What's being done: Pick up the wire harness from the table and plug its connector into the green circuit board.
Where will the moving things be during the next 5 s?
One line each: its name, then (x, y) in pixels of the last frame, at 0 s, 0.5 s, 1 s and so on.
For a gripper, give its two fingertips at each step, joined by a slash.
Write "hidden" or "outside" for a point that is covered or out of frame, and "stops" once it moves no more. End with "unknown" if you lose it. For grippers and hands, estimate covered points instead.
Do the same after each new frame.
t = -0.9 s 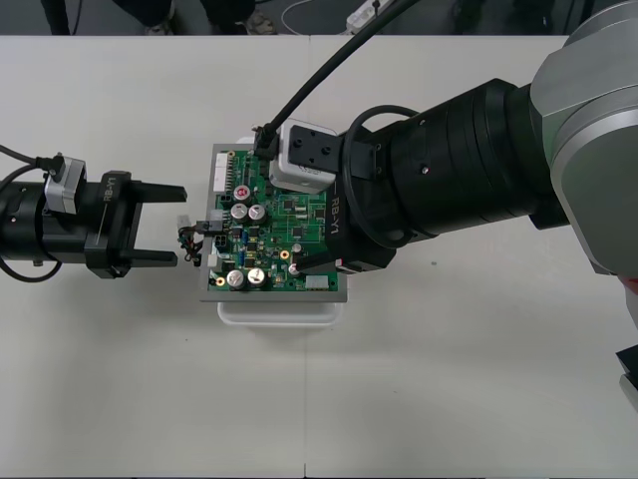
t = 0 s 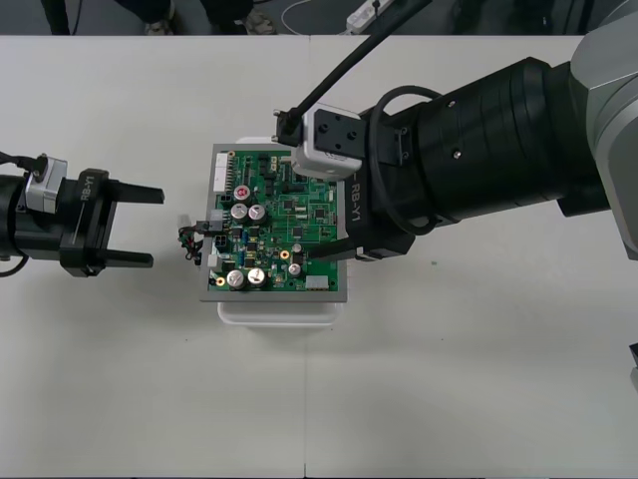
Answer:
robot's left gripper: (146, 260)/(158, 205) (135, 241)/(146, 184) (118, 234)/(130, 173) (111, 236)/(122, 174) (106, 237)/(117, 167) (103, 212)/(103, 145) (126, 210)/(127, 147) (154, 213)/(159, 150) (169, 217)/(177, 159) (169, 220)/(179, 160) (159, 231)/(170, 170)
robot's right gripper: (317, 244)/(316, 157) (377, 241)/(369, 156) (430, 242)/(417, 160) (482, 223)/(468, 143) (511, 233)/(501, 155) (523, 253)/(513, 175) (540, 237)/(536, 156) (544, 237)/(540, 157) (549, 243)/(543, 165) (558, 247)/(550, 171) (556, 249)/(549, 174)

